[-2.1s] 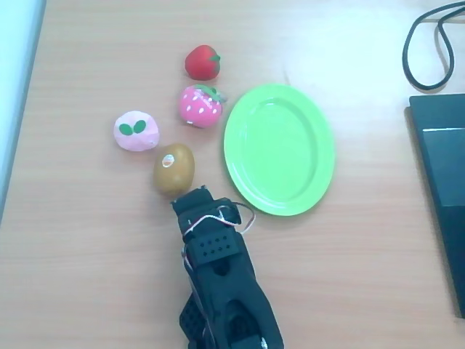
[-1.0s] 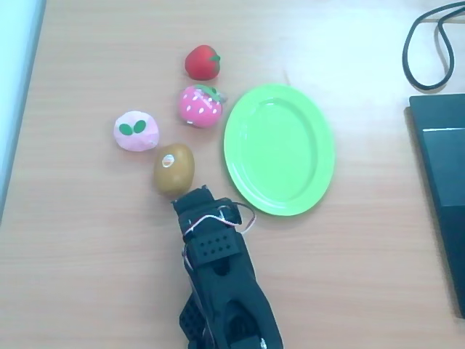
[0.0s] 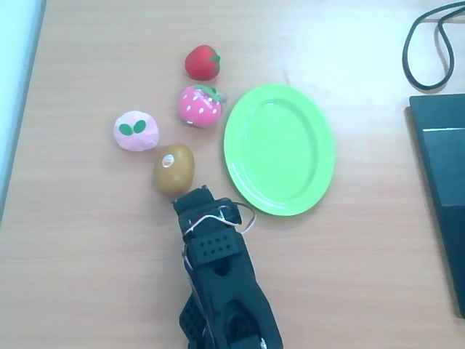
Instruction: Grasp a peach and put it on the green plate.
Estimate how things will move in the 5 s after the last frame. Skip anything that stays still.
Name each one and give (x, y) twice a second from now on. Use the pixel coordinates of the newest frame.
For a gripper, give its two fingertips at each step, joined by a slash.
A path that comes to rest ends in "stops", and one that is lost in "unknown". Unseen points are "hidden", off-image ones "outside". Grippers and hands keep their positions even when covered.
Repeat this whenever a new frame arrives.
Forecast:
black robot gripper: (193, 212)/(200, 210) (193, 212)/(200, 210) (193, 212)/(200, 210) (193, 212)/(200, 210) (193, 208)/(200, 205) (194, 196)/(200, 194) (191, 176)/(198, 174) (182, 144)/(188, 142) (172, 141)/(179, 139) (164, 141)/(174, 138) (153, 138)/(166, 132)

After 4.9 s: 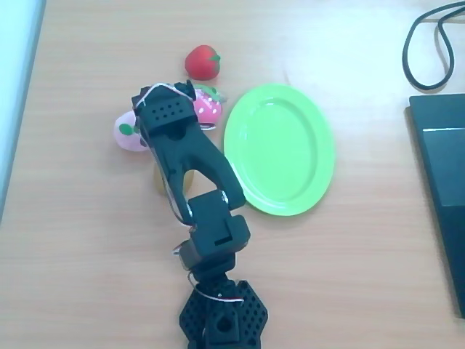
pale pink toy peach: (136, 131) (136, 131) (136, 131) (136, 131) (136, 131) (136, 131) (134, 131) (130, 131) (136, 125) (156, 109) (195, 106)
black robot gripper: (156, 139)/(169, 134) (138, 135)/(155, 127) (134, 136)/(158, 123) (137, 137)/(167, 119) (135, 143)/(162, 120) (130, 149)/(155, 122) (128, 147)/(151, 120) (126, 145)/(145, 120) (132, 137)/(149, 115) (153, 121)/(170, 101) (189, 116)/(210, 100)

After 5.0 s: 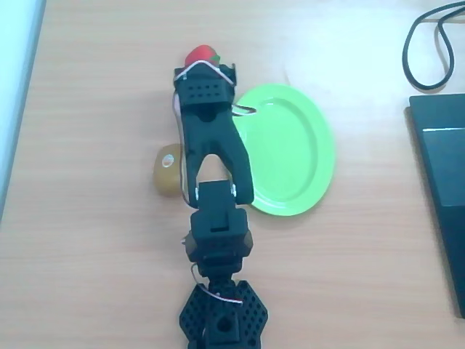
pale pink toy peach: (195, 106) hidden (270, 142) (271, 151) stops
black robot gripper: (189, 116)/(210, 100) (225, 124)/(248, 112) (259, 148)/(284, 140) (256, 152)/(292, 142) (217, 129)/(249, 119) (205, 148)/(226, 142) (205, 170)/(215, 168) (199, 157)/(206, 156) (201, 173)/(208, 172) (209, 200)/(215, 199) (211, 208)/(218, 207)

